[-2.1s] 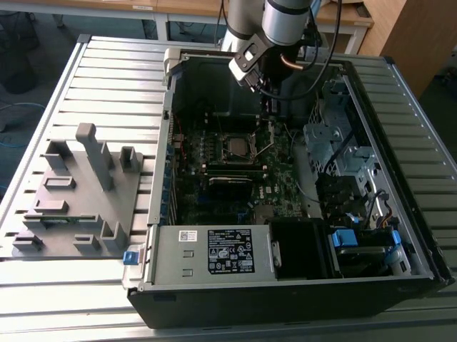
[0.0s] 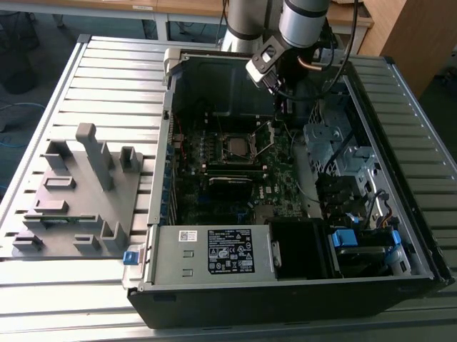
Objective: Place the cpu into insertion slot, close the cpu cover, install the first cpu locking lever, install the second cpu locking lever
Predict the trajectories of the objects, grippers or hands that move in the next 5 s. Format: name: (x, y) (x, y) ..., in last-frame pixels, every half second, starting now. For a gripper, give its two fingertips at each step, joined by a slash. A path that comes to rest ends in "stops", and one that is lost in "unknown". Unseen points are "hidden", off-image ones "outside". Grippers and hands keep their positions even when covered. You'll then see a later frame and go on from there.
black robot gripper: (276, 124)/(276, 120) (278, 126)/(278, 122) (280, 127)/(280, 124) (281, 129)/(281, 125) (281, 131)/(281, 127) (281, 132)/(281, 129) (280, 133)/(280, 129) (278, 133)/(278, 129) (276, 132)/(276, 128) (274, 132)/(274, 128) (271, 131)/(271, 128)

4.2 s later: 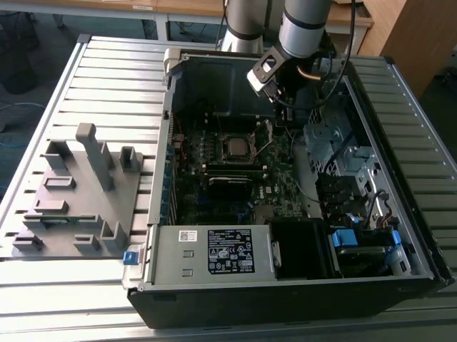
metal CPU socket cover: (262, 138) (261, 138) (260, 137) (259, 136) (258, 136) (257, 135) (255, 135) (249, 139) (242, 144) (238, 147) (238, 147)
black robot gripper: (276, 132)/(276, 128) (273, 131)/(273, 128) (270, 131)/(270, 127) (268, 130)/(268, 127) (265, 130)/(265, 126) (262, 130)/(262, 126) (259, 130)/(259, 126) (257, 130)/(257, 126) (254, 130)/(254, 126) stops

